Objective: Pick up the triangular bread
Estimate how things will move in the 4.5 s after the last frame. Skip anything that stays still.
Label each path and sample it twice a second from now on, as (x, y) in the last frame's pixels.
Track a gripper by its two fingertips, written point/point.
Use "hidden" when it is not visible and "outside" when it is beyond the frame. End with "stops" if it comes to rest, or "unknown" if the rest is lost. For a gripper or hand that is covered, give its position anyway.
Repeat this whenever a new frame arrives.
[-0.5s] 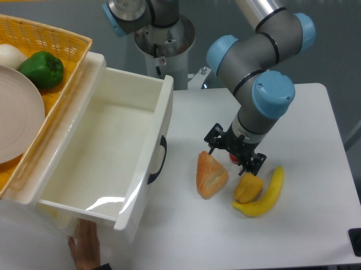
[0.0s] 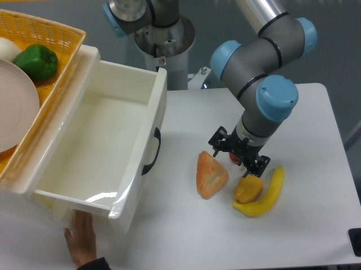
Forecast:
triangular bread: (211, 175) (211, 175) (211, 175) (211, 175) (211, 176) (210, 178) (210, 181) (213, 173) (216, 160) (217, 153)
gripper: (244, 174)/(217, 155) (237, 173)/(211, 155) (225, 179)/(200, 161) (219, 179)/(195, 161) (219, 179)/(196, 162) (220, 179)/(198, 163) (210, 174)/(208, 172) (217, 174)/(217, 173) (217, 158)/(217, 158) (224, 141)/(224, 140)

